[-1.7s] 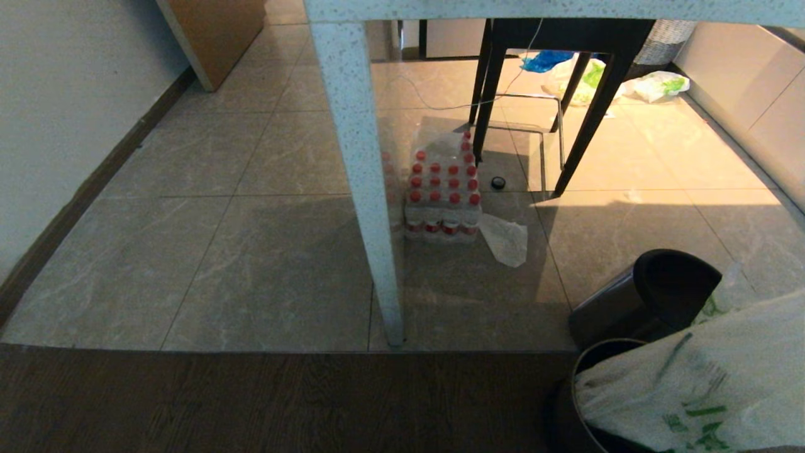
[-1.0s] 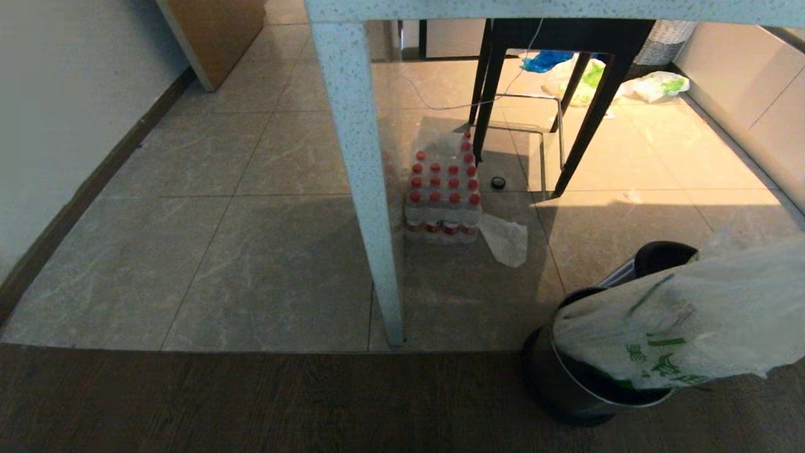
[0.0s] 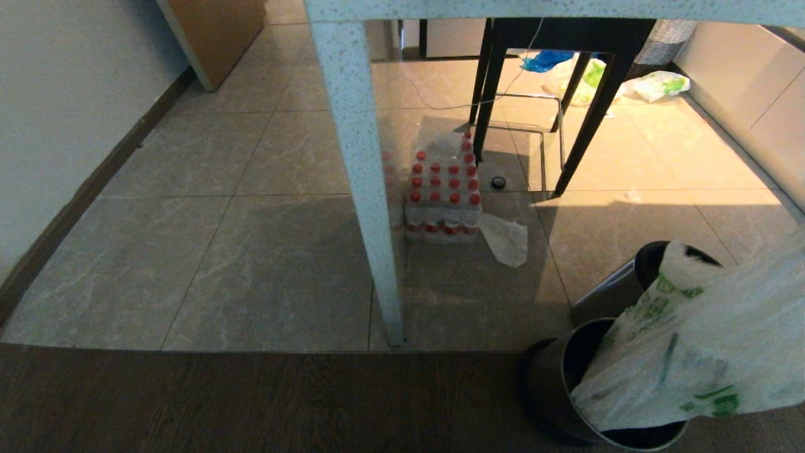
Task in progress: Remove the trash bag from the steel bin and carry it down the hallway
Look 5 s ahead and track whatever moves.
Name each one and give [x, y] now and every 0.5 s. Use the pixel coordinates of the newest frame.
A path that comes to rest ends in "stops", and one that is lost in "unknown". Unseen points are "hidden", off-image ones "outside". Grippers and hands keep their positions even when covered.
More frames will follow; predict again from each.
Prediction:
white plastic bag with green print: [704, 342] [698, 352] [698, 344] [709, 322] [736, 325] [715, 385] [705, 403] [702, 407] stops

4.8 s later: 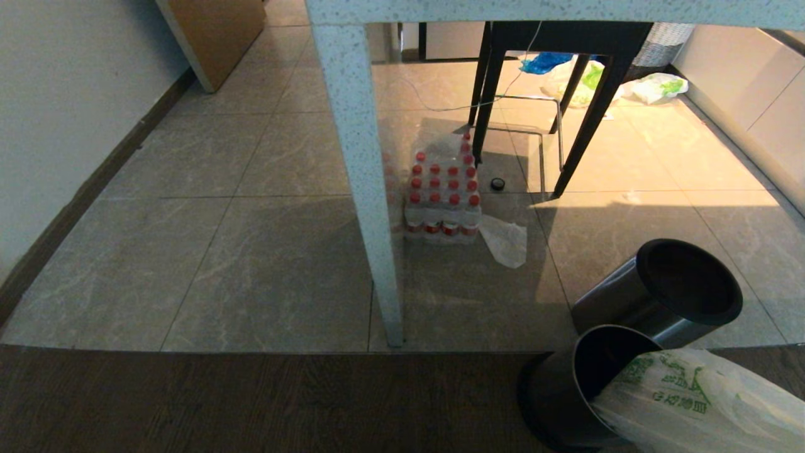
white plastic bag with green print: [702, 408] [703, 416] [704, 424] [722, 438] [725, 445] [720, 445] [721, 445] [717, 445] [709, 445] stops
open steel bin: [604, 389] [600, 398] [595, 407] [592, 417] [588, 427] [587, 430] [589, 430] [619, 429] [659, 427] [700, 424] [734, 422]
steel bin with black rim: [658, 297] [650, 312] [642, 327] [635, 343] [629, 358] [628, 362] [629, 362] [654, 361] [686, 360] [716, 358] [744, 356]

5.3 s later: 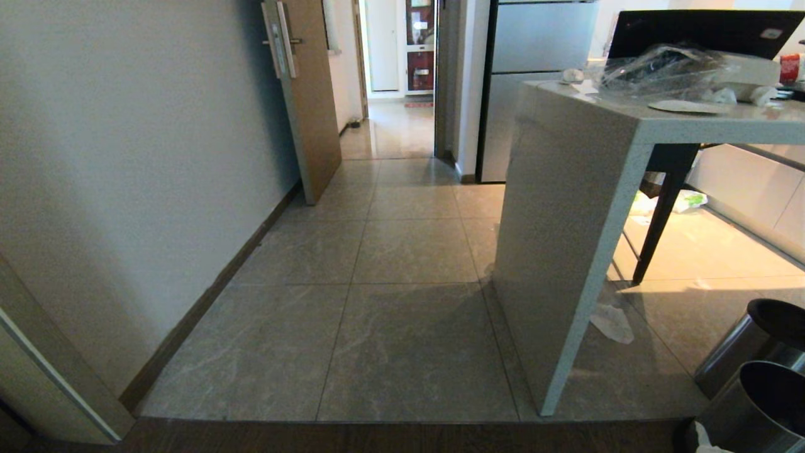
open steel bin: [756, 422] [767, 419] [767, 419] [790, 435] hidden hidden hidden hidden hidden hidden hidden
steel bin with black rim: [762, 355] [771, 352] [771, 352] [783, 378] hidden hidden hidden hidden hidden hidden hidden

